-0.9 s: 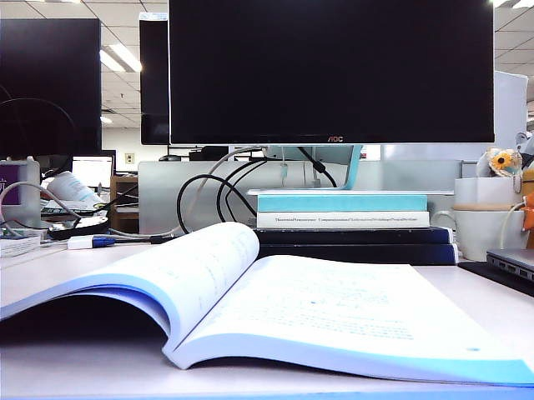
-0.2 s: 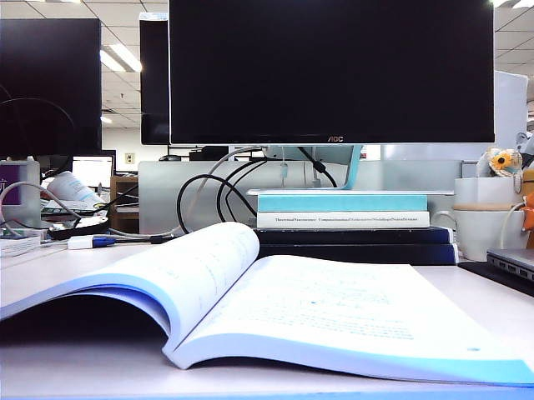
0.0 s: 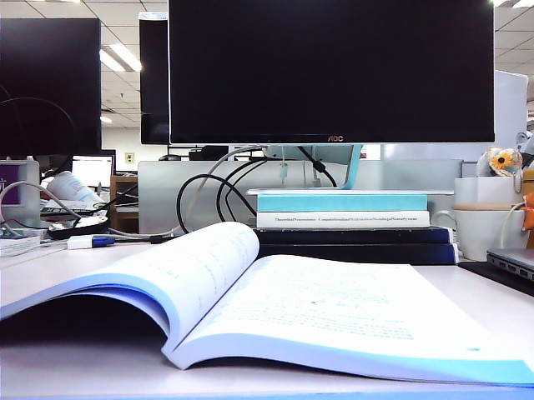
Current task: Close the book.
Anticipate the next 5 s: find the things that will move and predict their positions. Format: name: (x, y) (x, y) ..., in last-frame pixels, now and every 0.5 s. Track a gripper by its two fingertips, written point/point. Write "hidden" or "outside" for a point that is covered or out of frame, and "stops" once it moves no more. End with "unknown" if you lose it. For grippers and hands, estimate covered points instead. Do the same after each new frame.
blue paperback book: (259, 304) (259, 304) (259, 304) (259, 304) (259, 304) (259, 304) (259, 304) (259, 304) (269, 294) (288, 281) (305, 288)
robot's left gripper: outside outside outside outside outside (26, 179)/(26, 179) (86, 271)/(86, 271) (75, 331)/(75, 331) (82, 311)/(82, 311) (157, 202)/(157, 202) (230, 105)/(230, 105)
robot's right gripper: outside outside outside (523, 7)/(523, 7) (504, 43)/(504, 43) (490, 46)/(490, 46) (490, 47)/(490, 47) (490, 47)/(490, 47) (491, 48)/(491, 48) (492, 48)/(492, 48) (494, 51)/(494, 51)

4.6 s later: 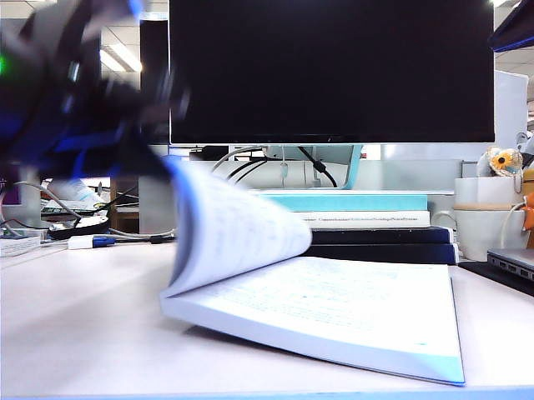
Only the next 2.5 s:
blue paperback book: (292, 279) (308, 290) (324, 300) (334, 307) stops
robot's left gripper: (172, 180)/(172, 180) (223, 89)/(223, 89) outside outside outside outside
robot's right gripper: (493, 49)/(493, 49) (496, 56)/(496, 56) (498, 56)/(498, 56) outside outside outside

